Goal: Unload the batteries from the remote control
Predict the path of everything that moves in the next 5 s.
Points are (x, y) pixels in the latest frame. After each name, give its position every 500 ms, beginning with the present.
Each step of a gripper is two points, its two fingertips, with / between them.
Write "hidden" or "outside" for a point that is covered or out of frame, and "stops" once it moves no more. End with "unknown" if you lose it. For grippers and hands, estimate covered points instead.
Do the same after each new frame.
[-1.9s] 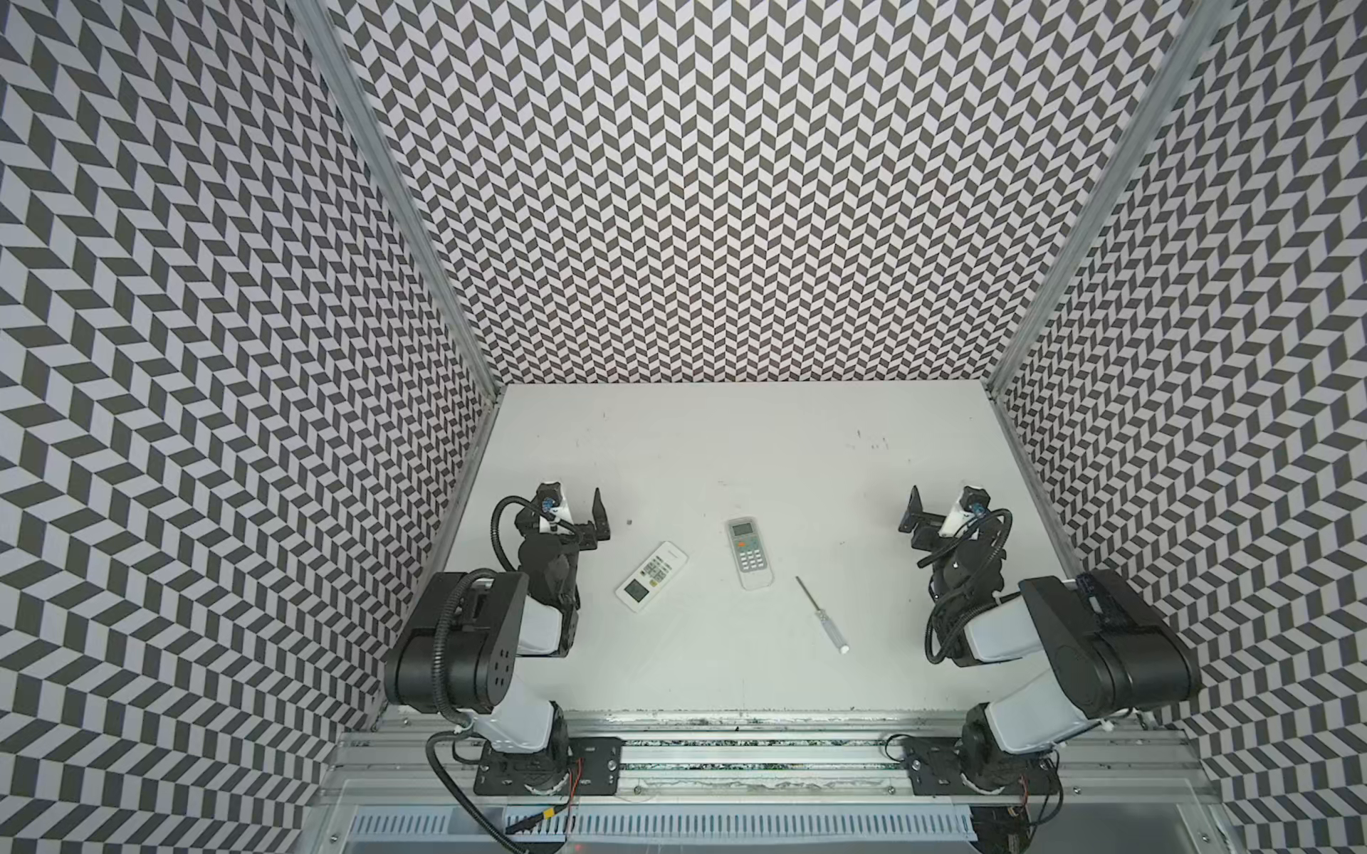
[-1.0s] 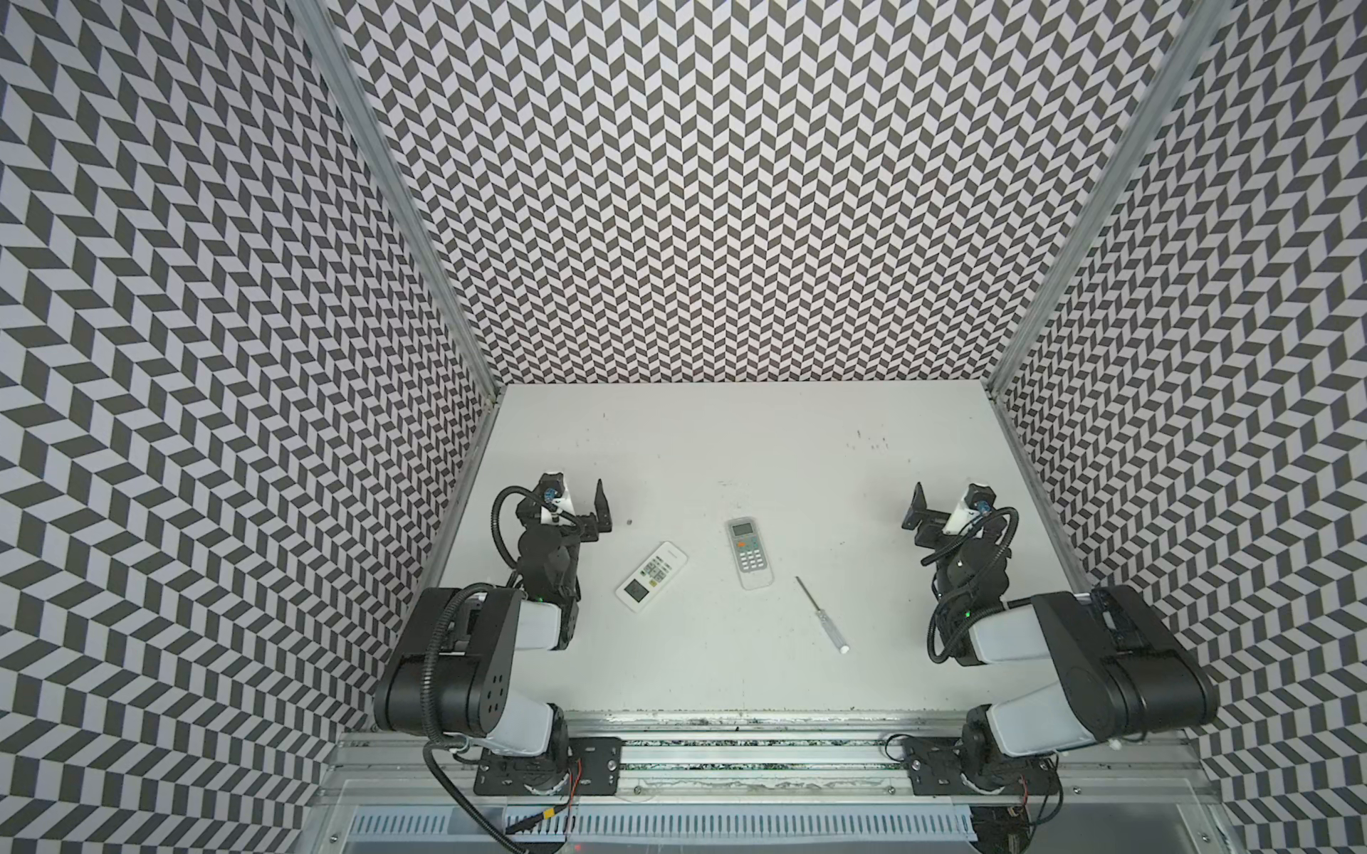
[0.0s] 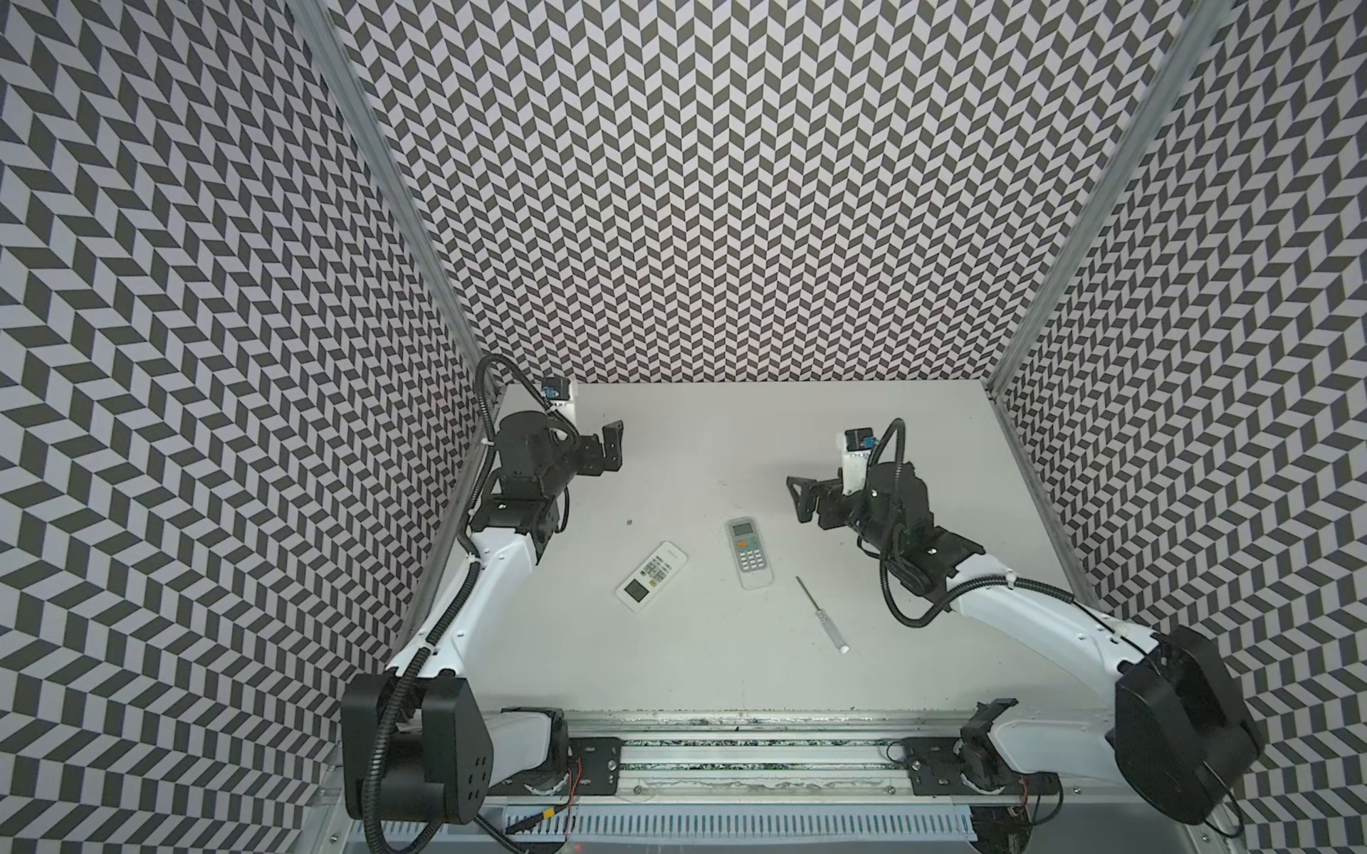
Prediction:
white remote control with grey keypad: (748, 551) (748, 551) (748, 551) (748, 551) (749, 536) (752, 510) (748, 506) (729, 535) (716, 557) (711, 564) (711, 567)
left gripper: (568, 423)/(622, 421) (570, 438)/(615, 440) (566, 438)/(610, 440) (561, 438)/(604, 440) (577, 431)/(616, 443) (606, 421)/(638, 448) (642, 421)/(655, 466) (671, 464)/(655, 512) (686, 507)/(657, 549) (696, 519)/(669, 562) (693, 532)/(673, 566)
right gripper: (788, 478)/(842, 470) (739, 572)/(782, 559) (738, 572)/(776, 562) (737, 572)/(769, 565) (741, 562)/(771, 551) (748, 544)/(779, 527) (750, 544)/(777, 517) (740, 572)/(759, 534) (731, 592)/(745, 549) stops

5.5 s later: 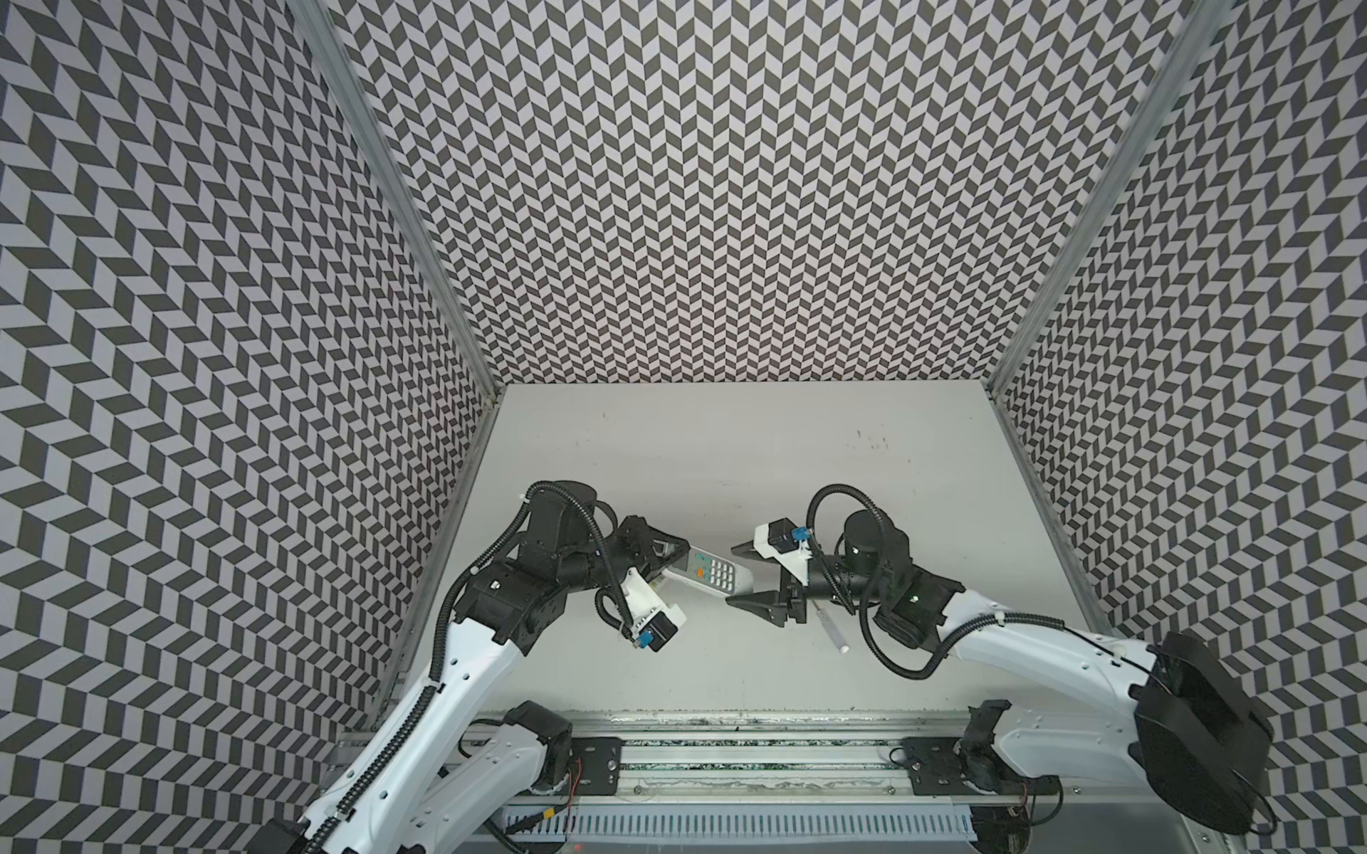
white remote control with grey keypad: (711, 570) (739, 529) (736, 494) (713, 480) (720, 541) stops
small white battery cover: hidden hidden hidden (741, 472) (748, 535) (742, 540) (748, 542) stops
left gripper: (690, 544)/(677, 570) (715, 508)/(703, 534) (705, 488)/(711, 512) (686, 478)/(698, 502) (695, 535)/(705, 561) (688, 543)/(699, 569) stops
right gripper: (726, 600)/(733, 549) (784, 557)/(820, 508) (784, 520)/(832, 485) (773, 523)/(820, 485) (761, 538)/(790, 513) (747, 561)/(764, 540) stops

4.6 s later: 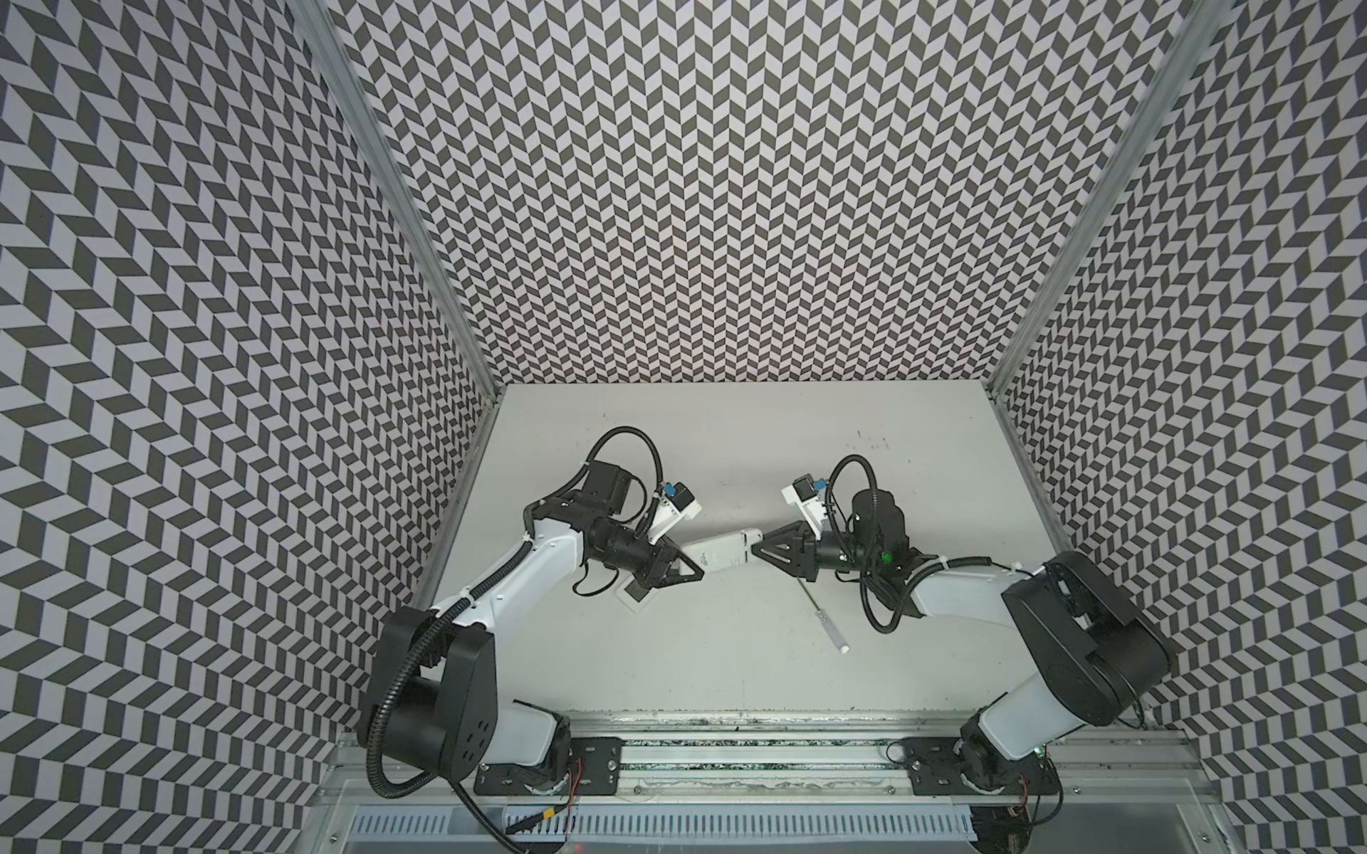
white remote control with grey keypad: (720, 551) (713, 549) (701, 538) (714, 552) (737, 577) (743, 595) stops
small white battery cover: (754, 547) (752, 551) (750, 553) (780, 523) hidden hidden hidden hidden (867, 542) stops
left gripper: (692, 549)/(705, 576) (688, 547)/(701, 572) (677, 538)/(690, 564) (694, 549)/(704, 576) (715, 566)/(722, 594) (714, 576)/(722, 602) (706, 564)/(716, 587) (689, 548)/(701, 567) (675, 537)/(692, 554) (666, 531)/(685, 548) (661, 529)/(681, 545)
right gripper: (750, 551)/(758, 542) (748, 555)/(756, 547) (745, 557)/(754, 549) (804, 533)/(809, 522) (850, 545)/(855, 526) (860, 550)/(866, 533) (851, 549)/(862, 529) (837, 557)/(857, 544) (824, 599)/(848, 585) (820, 620)/(844, 607) (820, 615)/(838, 608)

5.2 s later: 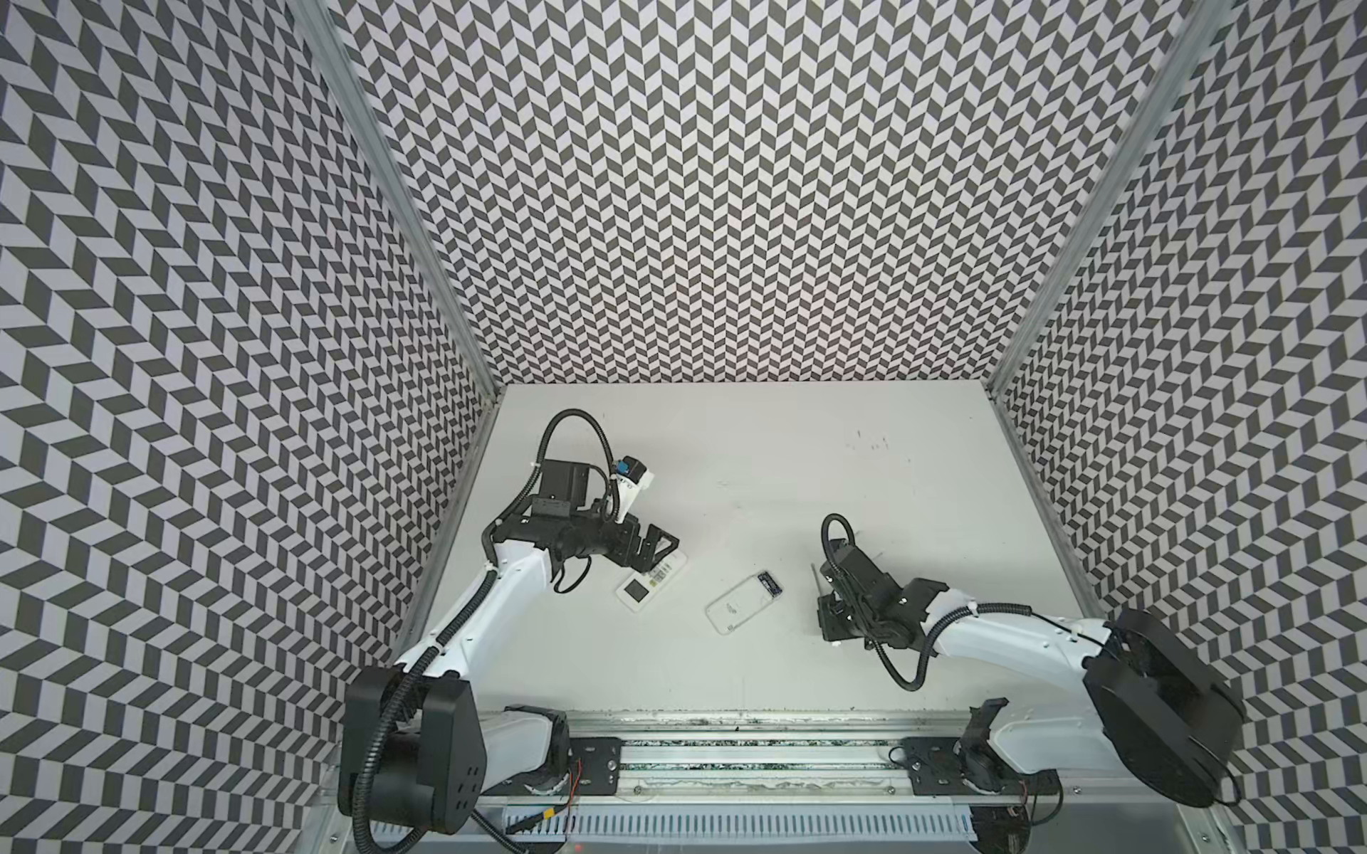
screwdriver with clear handle: (827, 606) (809, 579) (784, 552) (762, 555) (742, 556) (719, 560) (708, 557) (697, 557) (692, 554) (686, 546) (682, 537)
right gripper: (820, 611)/(835, 606) (805, 587)/(818, 582) (782, 565)/(795, 558) (763, 570)/(775, 561) (747, 570)/(758, 562) (727, 573)/(736, 564) (718, 570)/(727, 562) (709, 572)/(718, 562) (704, 576)/(719, 556) (704, 557)/(731, 537) (706, 530)/(735, 510)

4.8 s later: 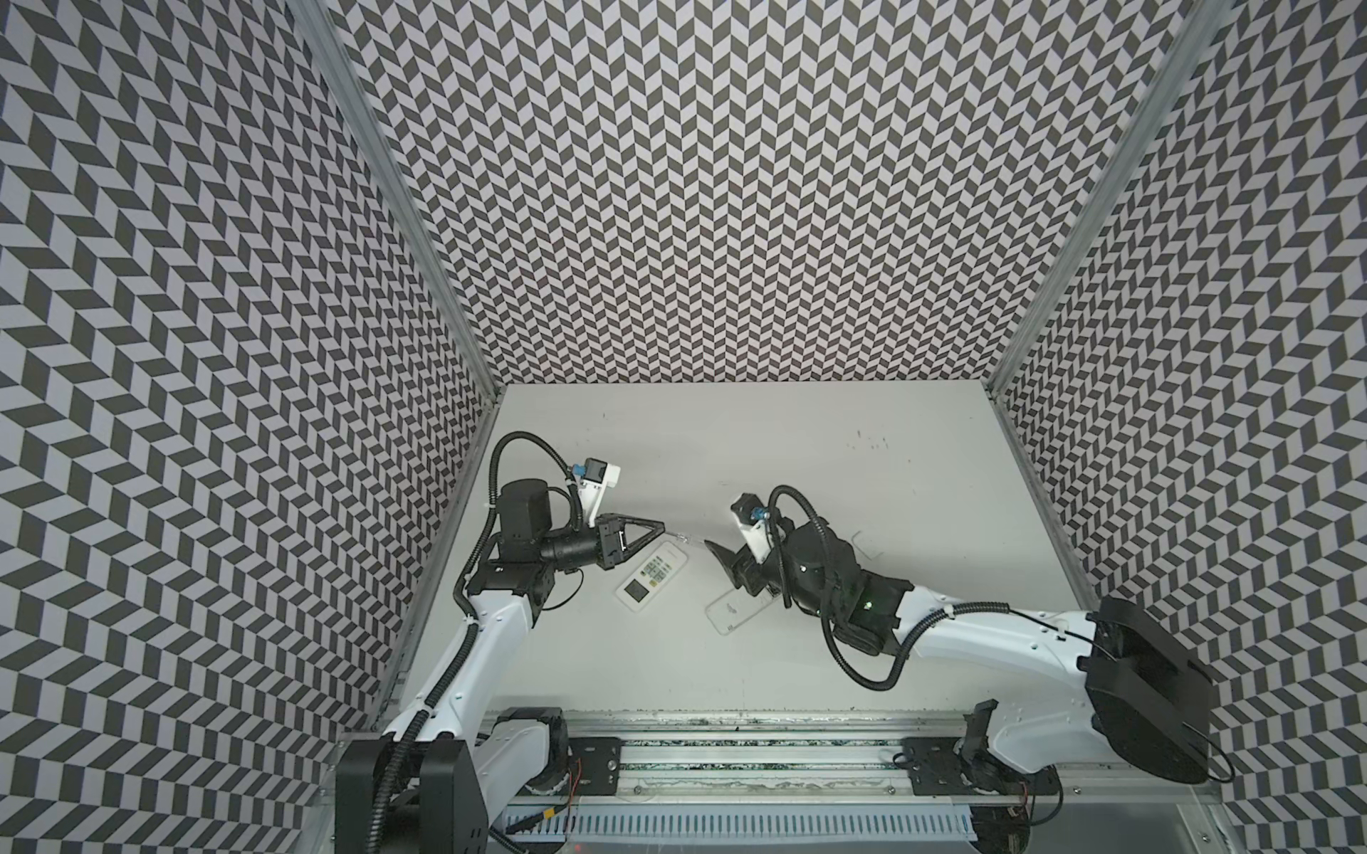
screwdriver with clear handle: (681, 540) (683, 532) (688, 529) (692, 537) (692, 541) (702, 541) (757, 533) (818, 515) (863, 500) (875, 512) (842, 554)
left gripper: (662, 523)/(664, 529) (658, 515)/(660, 521) (658, 512)/(660, 519) (664, 520)/(666, 526) (665, 524)/(667, 530) (666, 525)/(669, 532) (662, 508)/(670, 518) (679, 505)/(695, 518) (724, 539)/(743, 562) (731, 596)/(750, 624) (734, 599)/(750, 627)
right gripper: (705, 542)/(739, 523) (707, 512)/(728, 491) (703, 538)/(709, 527) (685, 545)/(689, 539) (681, 541)/(683, 535) (685, 543)/(688, 537) (748, 535)/(752, 529) (811, 519)/(816, 512) (856, 505)/(866, 496) (869, 517)/(879, 508) (843, 561)/(851, 552)

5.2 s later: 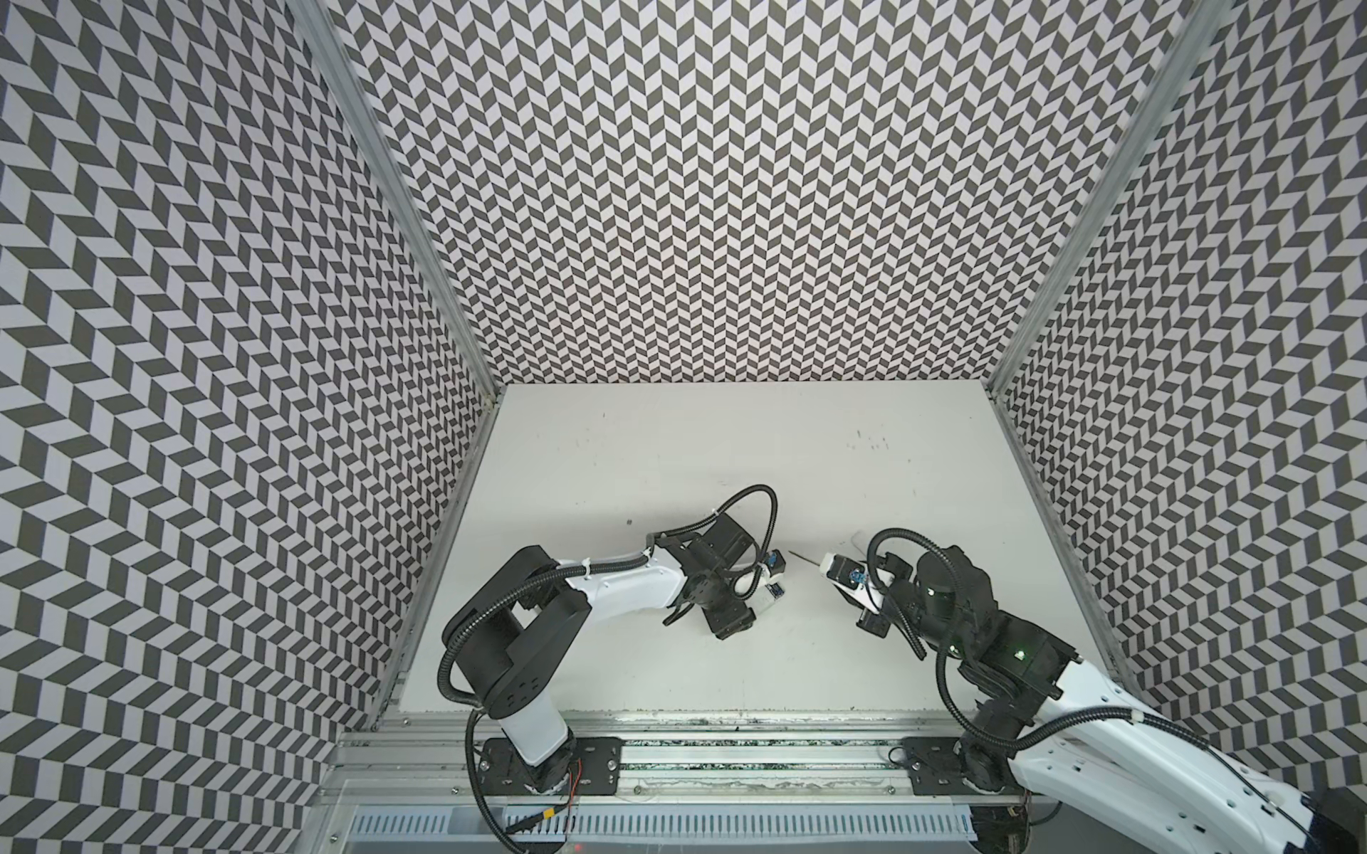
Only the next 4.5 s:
white remote control with grey keypad: (745, 606) (735, 628) (726, 638) stops
screwdriver with clear handle: (829, 570) (844, 600) (820, 630) (797, 653) stops
left gripper: (735, 600)/(750, 628) (724, 617)/(733, 647) (715, 628)/(723, 658) (707, 634)/(715, 664) (708, 633)/(717, 663) stops
right gripper: (833, 579)/(839, 570) (846, 606)/(850, 598) (826, 637)/(830, 628) (803, 660)/(805, 651) (793, 659)/(796, 650) stops

